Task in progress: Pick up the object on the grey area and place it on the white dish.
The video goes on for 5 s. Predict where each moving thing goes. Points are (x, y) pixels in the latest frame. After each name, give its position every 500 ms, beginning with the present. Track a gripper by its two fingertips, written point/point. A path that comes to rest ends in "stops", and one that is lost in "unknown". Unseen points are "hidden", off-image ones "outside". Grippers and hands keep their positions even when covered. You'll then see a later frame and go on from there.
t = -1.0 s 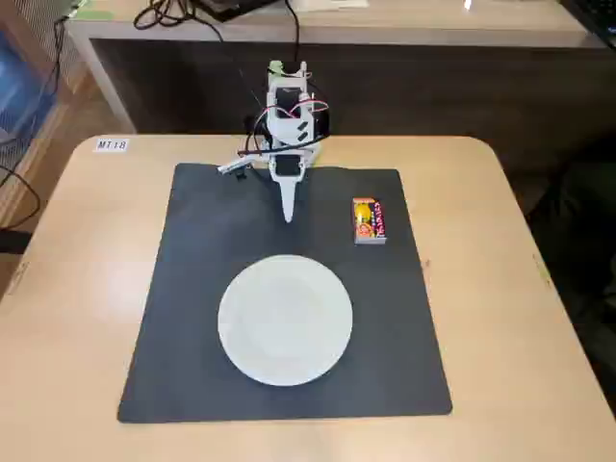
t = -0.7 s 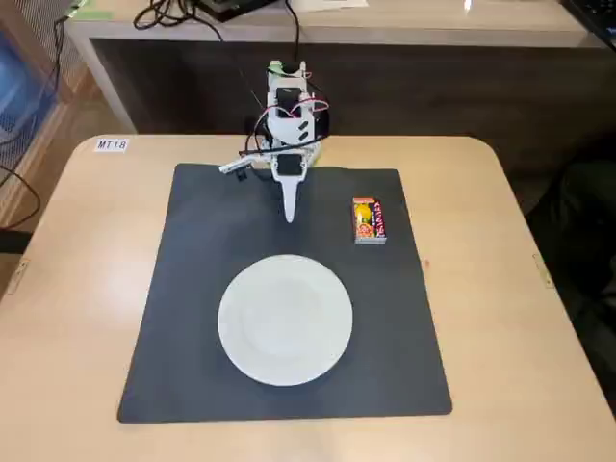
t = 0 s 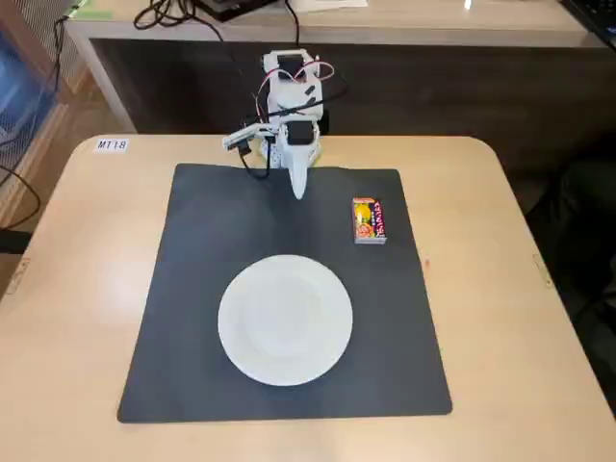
small colorful candy box: (369, 220) (369, 220) (369, 220) (369, 220) (369, 220) (369, 220) (369, 220) (369, 220) (369, 220) (344, 239) (309, 269)
gripper: (299, 196)/(299, 196) (322, 188)/(322, 188) (337, 190)/(337, 190) (347, 191)/(347, 191) (364, 196)/(364, 196) (362, 199)/(363, 199) (360, 200)/(387, 202) (356, 209)/(384, 212) (352, 216)/(376, 220) (353, 229)/(374, 234) (305, 265)/(315, 280)

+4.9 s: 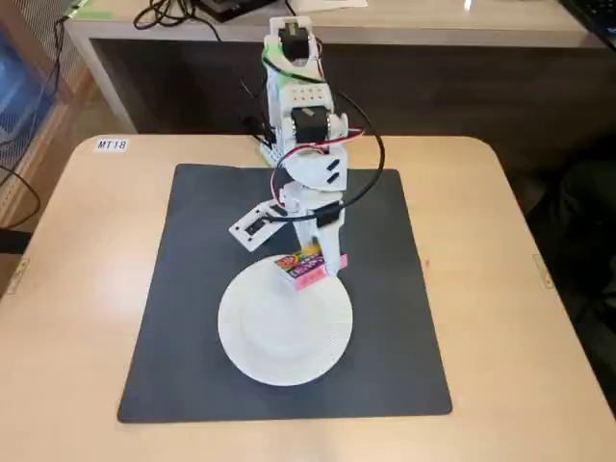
small colorful candy box: (311, 265) (301, 288) (292, 312) (295, 318) stops
gripper: (313, 261)/(326, 274) (294, 286)/(297, 304) (294, 290)/(296, 316) (293, 278)/(293, 299) (283, 196)/(283, 196) (291, 216)/(291, 216) stops

